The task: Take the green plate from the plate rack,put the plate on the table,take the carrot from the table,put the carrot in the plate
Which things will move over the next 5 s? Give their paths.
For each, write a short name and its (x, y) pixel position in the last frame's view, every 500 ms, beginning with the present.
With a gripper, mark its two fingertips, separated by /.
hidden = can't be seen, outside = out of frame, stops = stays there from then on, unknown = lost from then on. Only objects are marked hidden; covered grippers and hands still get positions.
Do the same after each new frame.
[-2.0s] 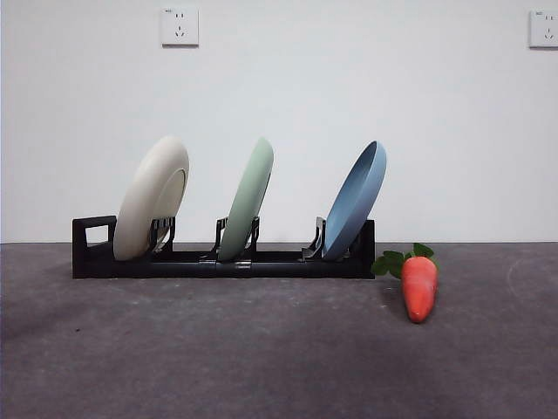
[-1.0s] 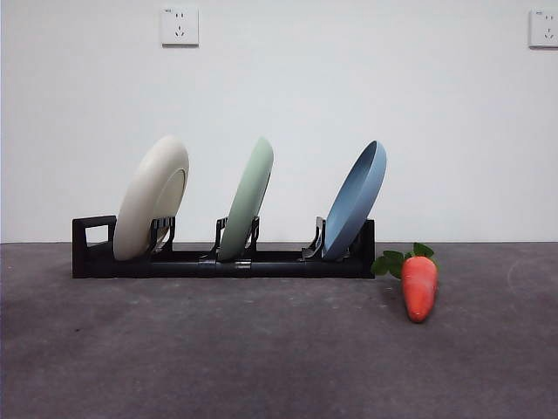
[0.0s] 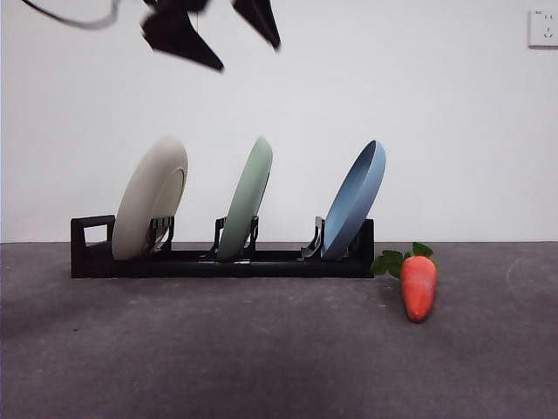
green plate: (247, 199) (247, 199) (247, 198) (263, 161) (234, 49) (229, 143) (238, 285) (240, 300) stops
carrot with green leaves: (414, 280) (414, 280) (414, 280) (414, 280) (414, 280) (414, 280) (414, 280) (414, 280) (414, 280) (414, 280) (437, 287)
left gripper: (222, 70)/(278, 49) (242, 158)/(294, 152) (260, 155)/(276, 159) (273, 116)/(288, 120) outside (261, 123)/(270, 134) (259, 295)/(266, 315) (261, 329)/(269, 353) (243, 26)/(301, 12) outside outside
right gripper: outside outside outside outside outside outside outside outside (421, 183)/(503, 209) (382, 269)/(459, 282) (406, 281)/(448, 277)

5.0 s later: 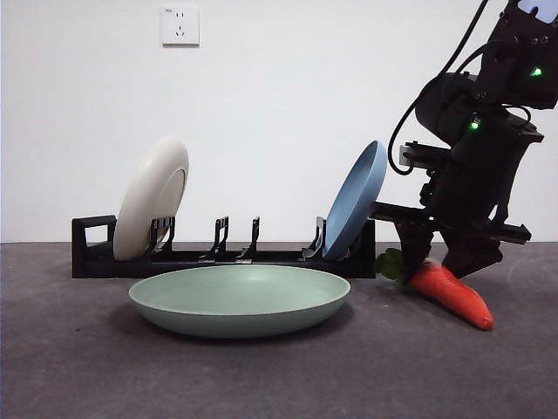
green plate: (240, 300) (240, 300) (240, 300) (248, 304) stops
carrot with green leaves: (438, 287) (331, 166) (253, 255) (248, 277) (248, 285) stops
right gripper: (407, 281)/(448, 277) (304, 157)/(346, 156) (233, 240)/(271, 245) (219, 259)/(266, 263) (244, 179)/(313, 208) (361, 3)/(439, 63) outside outside outside outside outside

